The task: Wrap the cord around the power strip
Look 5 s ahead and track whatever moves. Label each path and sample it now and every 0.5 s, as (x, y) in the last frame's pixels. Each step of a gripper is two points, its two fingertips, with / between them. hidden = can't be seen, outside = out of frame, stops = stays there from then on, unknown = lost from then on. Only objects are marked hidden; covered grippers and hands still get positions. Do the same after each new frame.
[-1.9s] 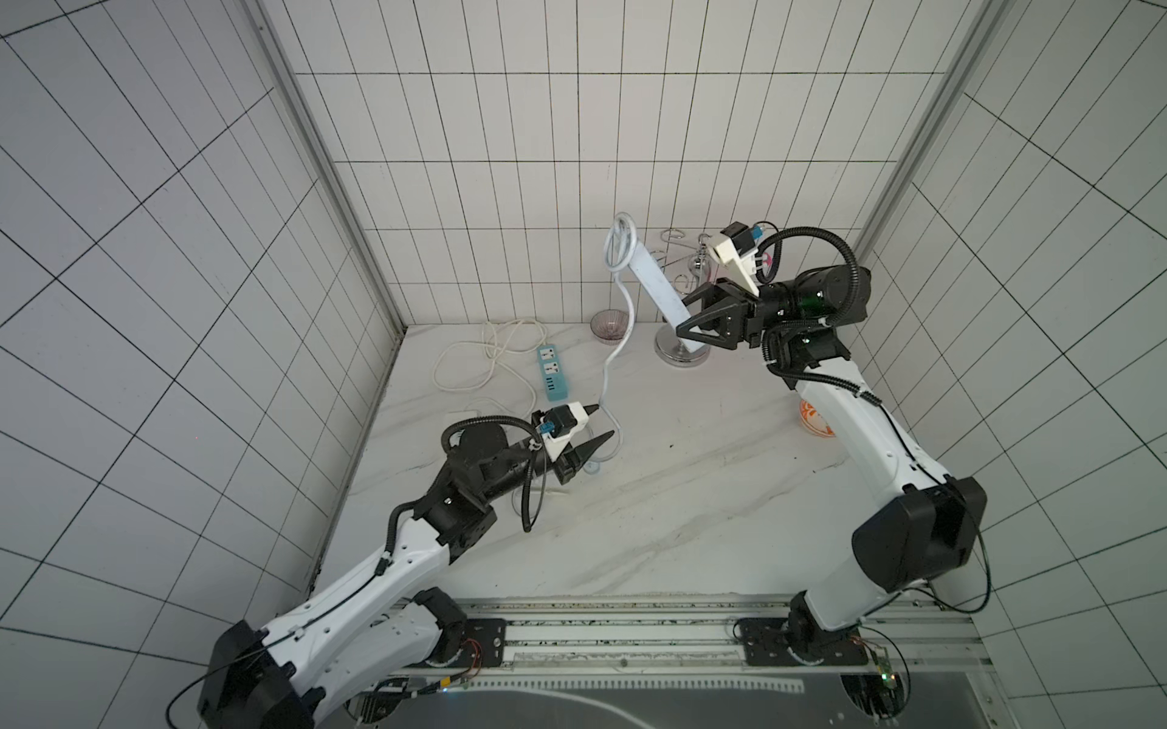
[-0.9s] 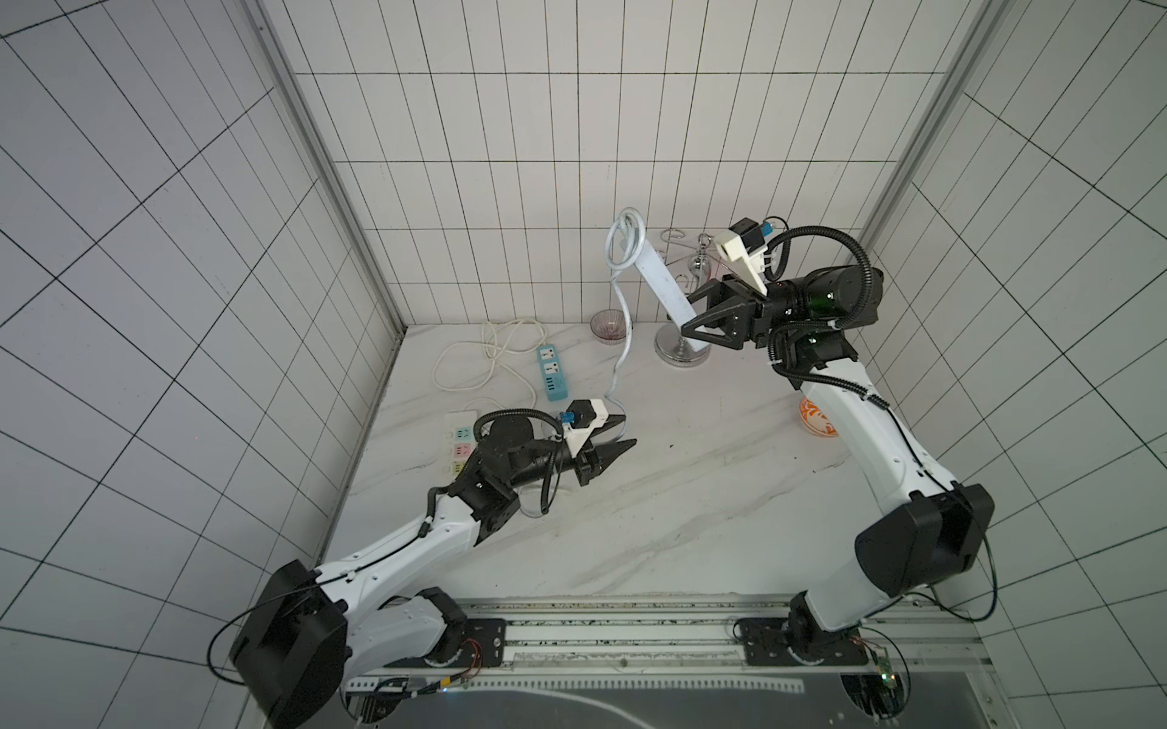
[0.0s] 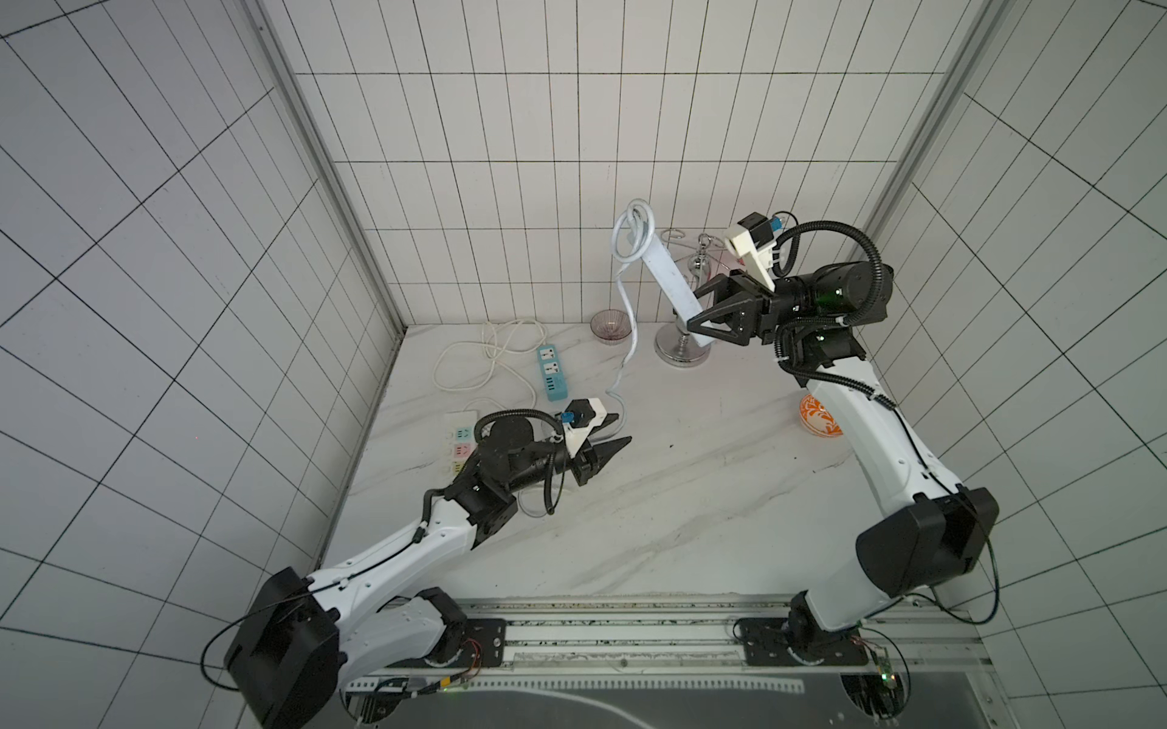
pale blue power strip: (673, 286) (677, 288) (691, 304) (693, 308) (675, 319) (681, 312) (731, 275) (728, 277) (704, 252) (662, 300) (619, 349)
pale blue power cord: (627, 335) (629, 335) (634, 339) (629, 339) (573, 327) (564, 315) (551, 288) (552, 301) (611, 334) (583, 337) (556, 341)
robot's left gripper: (622, 419)/(633, 439) (616, 416)/(628, 437) (635, 425)/(636, 427) (606, 396)/(608, 398) (519, 281)/(521, 282) (511, 273)/(513, 273) (457, 269)/(459, 270) (476, 277)/(479, 277) (553, 307)/(555, 309) (588, 324)/(590, 326) (562, 263)/(563, 265)
robot's right gripper: (685, 326)/(673, 311) (689, 323)/(677, 308) (696, 327)/(682, 310) (708, 348)/(693, 324) (696, 370)/(678, 348) (692, 345)/(680, 329) (742, 312)/(736, 304) (735, 313)/(729, 305) (714, 292)/(706, 281) (662, 302)/(648, 283) (658, 374)/(634, 348)

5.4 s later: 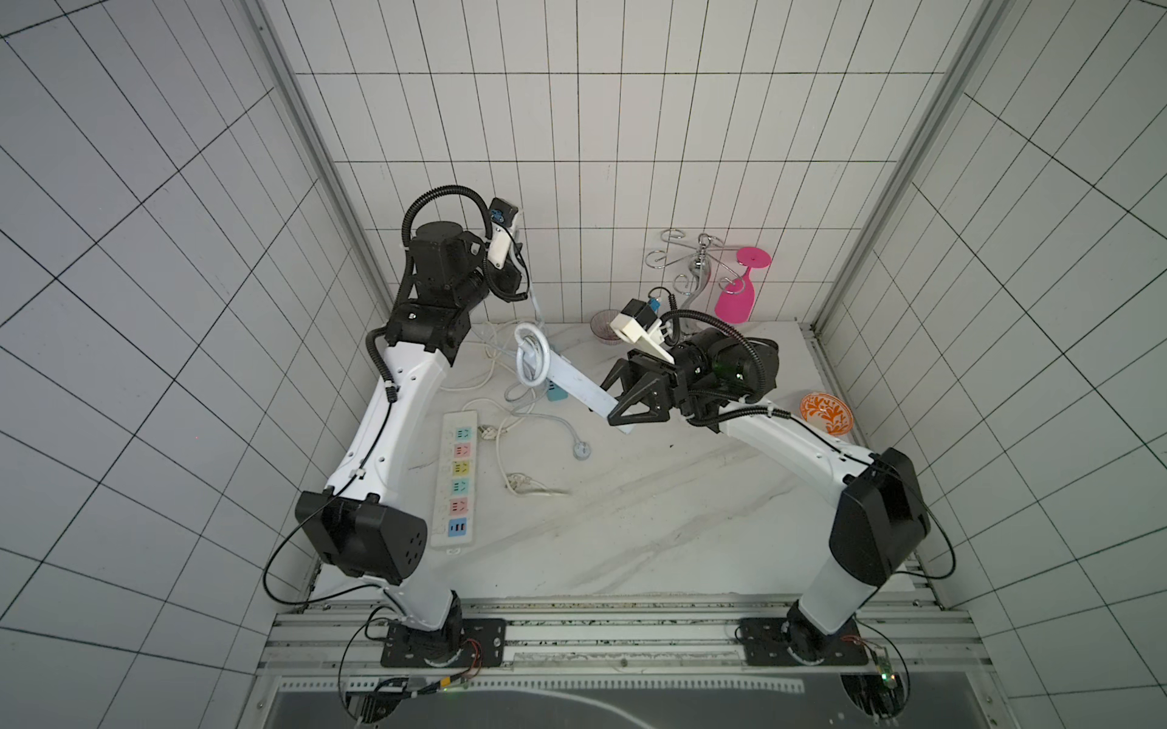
pale blue power strip: (585, 388) (589, 388) (596, 356) (622, 315) (659, 281) (696, 257) (671, 298) (638, 343) (609, 381) (585, 410) (568, 434)
pale blue power cord: (534, 344) (545, 365) (557, 377) (584, 368) (621, 349) (661, 335) (636, 342) (600, 351) (571, 363) (556, 382) (552, 400)
robot's left gripper: (518, 246)/(520, 247) (517, 264)/(519, 265) (538, 279)/(540, 280) (564, 318)/(566, 320) (581, 363)/(583, 364) (601, 386)/(605, 390) (616, 409)/(617, 411) (583, 335)/(585, 337) (555, 276)/(557, 278) (536, 294)/(537, 296) (551, 329)/(552, 332)
robot's right gripper: (609, 421)/(590, 408) (606, 424)/(597, 422) (606, 373)/(601, 379) (631, 332)/(626, 337) (669, 292)/(660, 287) (711, 302)/(698, 279) (701, 288)/(689, 270) (704, 388)/(681, 359) (626, 427)/(610, 415) (607, 443)/(596, 439) (584, 459)/(579, 463)

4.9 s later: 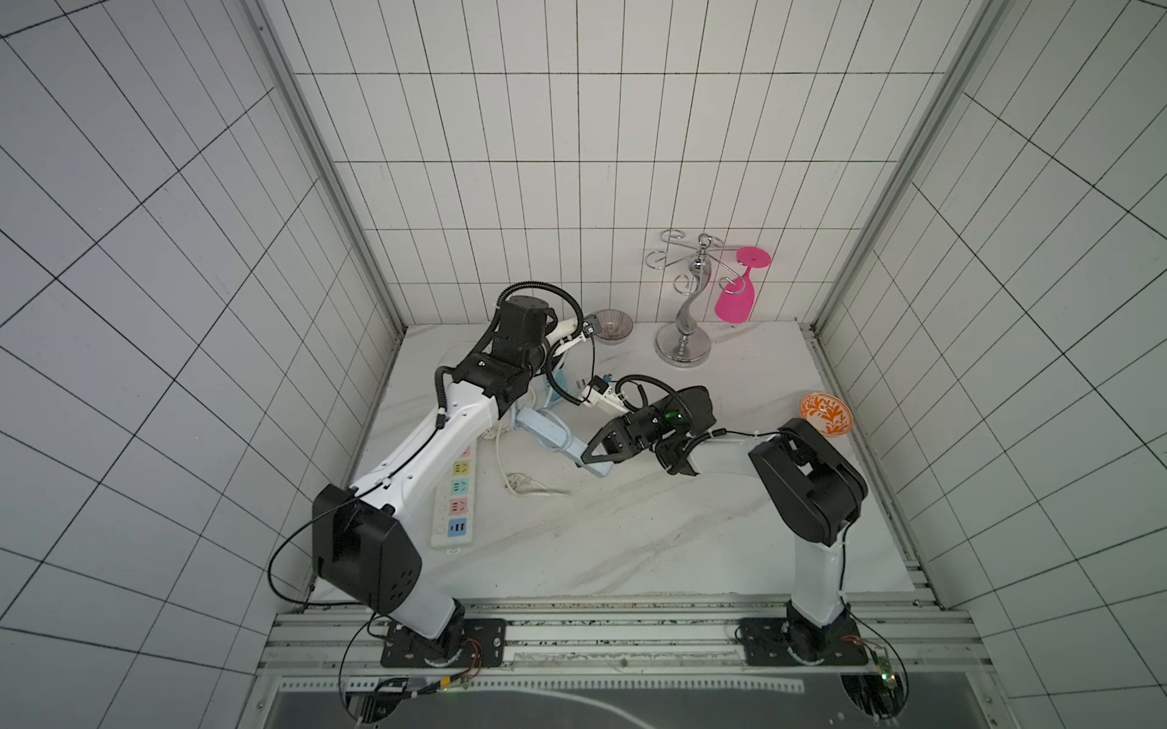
pale blue power strip: (563, 439) (587, 412) (633, 381) (636, 378) (644, 364) (655, 347) (666, 359) (651, 405) (641, 398) (647, 377) (675, 359)
pale blue power cord: (547, 401) (571, 395) (604, 385) (615, 373) (619, 363) (615, 354) (605, 355) (594, 364) (588, 361) (594, 357) (617, 357)
robot's left gripper: (549, 329)/(550, 331) (558, 336)/(559, 338) (567, 336)/(568, 338) (601, 300)/(603, 302) (605, 310)/(608, 313) (602, 307)/(604, 309) (571, 285)/(573, 287) (571, 275)/(573, 277) (563, 270)/(565, 272) (580, 281)/(583, 283) (617, 301)/(619, 303)
robot's right gripper: (583, 462)/(577, 466) (606, 409)/(602, 415) (643, 365)/(639, 371) (647, 361)/(641, 366) (647, 351)/(643, 357) (658, 335)/(652, 340) (681, 342)/(670, 339) (673, 406)/(661, 400) (655, 403)/(646, 402) (660, 378)/(654, 380) (699, 343)/(694, 347)

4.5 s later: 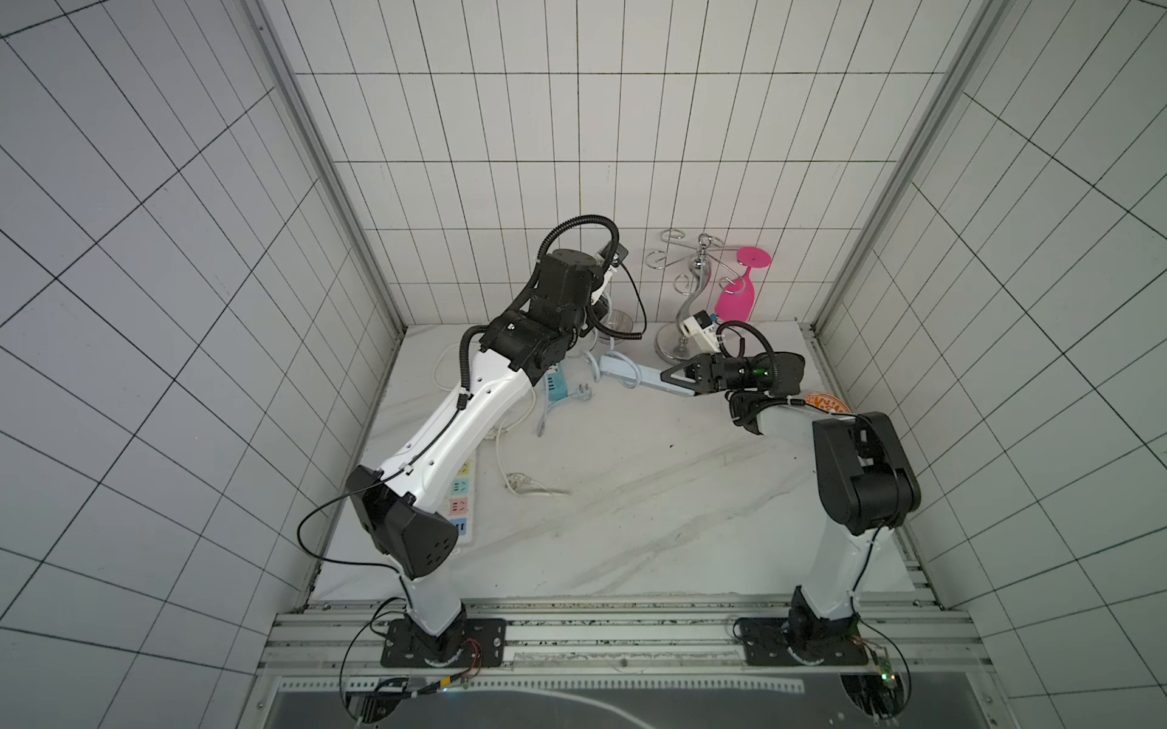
pale blue power strip: (647, 375) (677, 358) (690, 353) (700, 344) (697, 351) (692, 336) (689, 312) (695, 301) (727, 259) (744, 245) (758, 233)
pale blue power cord: (594, 357) (619, 357) (632, 360) (643, 363) (644, 369) (643, 371) (660, 359) (675, 359) (712, 341) (726, 358) (718, 345)
robot's left gripper: (580, 283)/(583, 285) (620, 301)/(623, 303) (636, 311)/(639, 313) (637, 342)/(640, 344) (651, 340)/(654, 341) (664, 354)/(667, 355) (668, 375)/(671, 376) (658, 388)/(675, 404) (629, 395)/(650, 414) (646, 414)/(663, 437) (669, 451)/(678, 477)
robot's right gripper: (663, 376)/(657, 379) (700, 343)/(695, 347) (698, 346)/(693, 350) (720, 324)/(719, 323) (689, 350)/(696, 344) (692, 327)/(698, 322) (707, 310)/(705, 305) (713, 297)/(704, 294) (755, 254)/(740, 249) (773, 241)/(755, 235) (787, 228)/(768, 221)

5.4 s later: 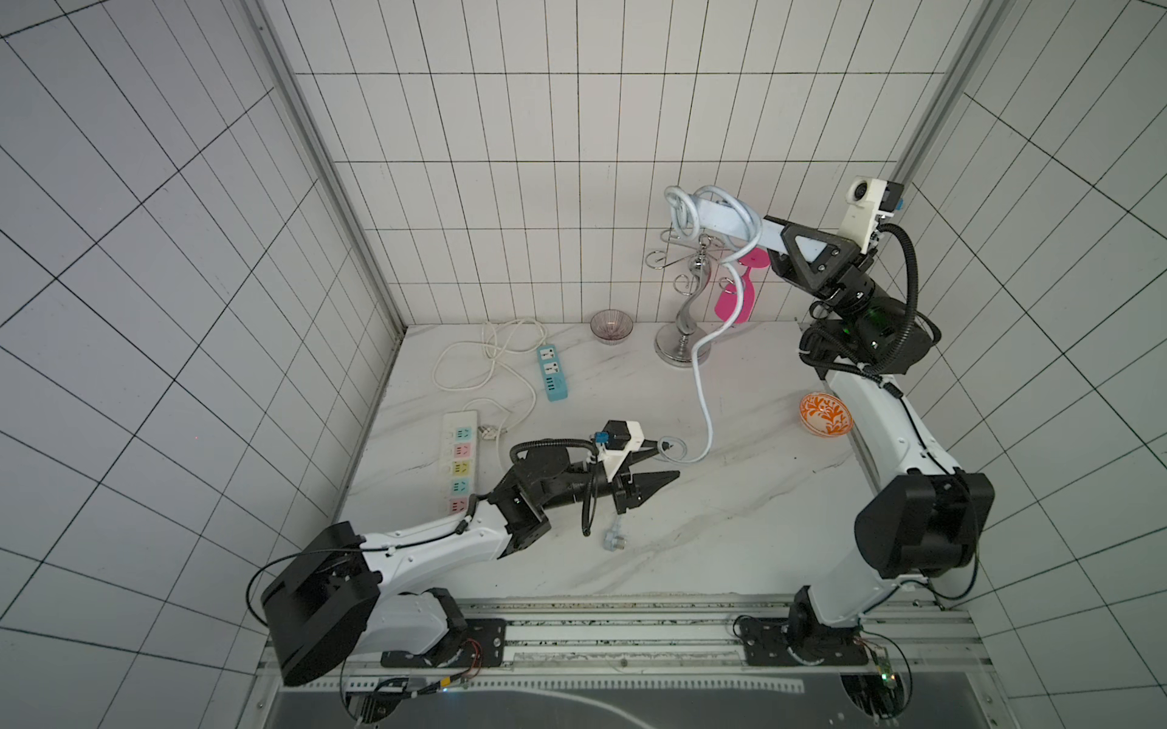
pale blue power strip: (760, 231) (766, 226) (768, 224) (765, 224) (768, 224) (770, 224) (767, 224) (766, 224) (766, 224) (766, 227) (706, 295)
pale blue power cord: (704, 341) (704, 334) (709, 334) (717, 333) (721, 331) (722, 330) (722, 330) (720, 332) (720, 332) (720, 333) (677, 362)
robot's left gripper: (668, 448)/(678, 473) (650, 451)/(662, 474) (638, 429)/(654, 455) (654, 419)/(669, 448) (683, 445)/(692, 473) (677, 436)/(689, 462) (701, 453)/(710, 478) (699, 456)/(708, 481) (685, 452)/(697, 476) (698, 449)/(709, 469) (669, 424)/(670, 426)
robot's right gripper: (788, 227)/(768, 220) (794, 221)/(773, 214) (795, 220)/(773, 214) (794, 220)/(772, 214) (792, 220)/(770, 214) (799, 217)/(775, 208) (796, 218)/(773, 209) (793, 220)/(770, 211) (793, 220)/(770, 211) (795, 220)/(771, 210) (747, 263)/(721, 249)

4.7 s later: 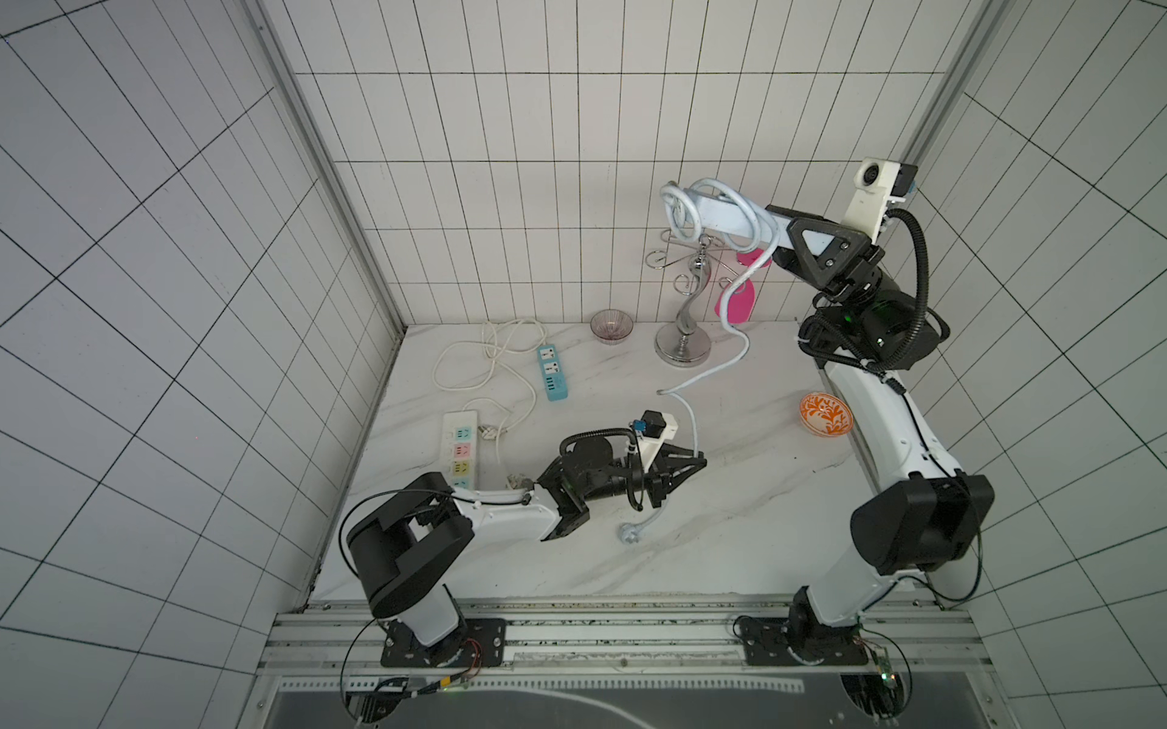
pale blue power strip: (764, 228) (677, 328) (639, 458) (619, 451) (599, 440) (610, 390) (653, 323) (703, 275) (715, 250) (712, 247) (733, 243)
pale blue power cord: (718, 334) (656, 375) (604, 456) (588, 425) (567, 397) (565, 363) (596, 349) (645, 331) (657, 314) (658, 312) (676, 309)
robot's left gripper: (702, 457)/(705, 463) (653, 401)/(655, 403) (568, 343)/(570, 344) (513, 313)/(516, 313) (521, 306)/(524, 307) (542, 323)/(544, 324) (575, 376)/(577, 378) (601, 399)/(602, 401) (624, 400)/(626, 402) (642, 398)/(646, 405) (643, 417)/(647, 426)
robot's right gripper: (792, 222)/(768, 211) (722, 309)/(691, 289) (671, 451)/(639, 426) (644, 444)/(628, 427) (608, 427)/(608, 422) (614, 384)/(622, 381) (663, 304)/(668, 305) (733, 263)/(724, 262) (742, 248)/(725, 248) (736, 235)/(709, 225) (778, 235)/(746, 219)

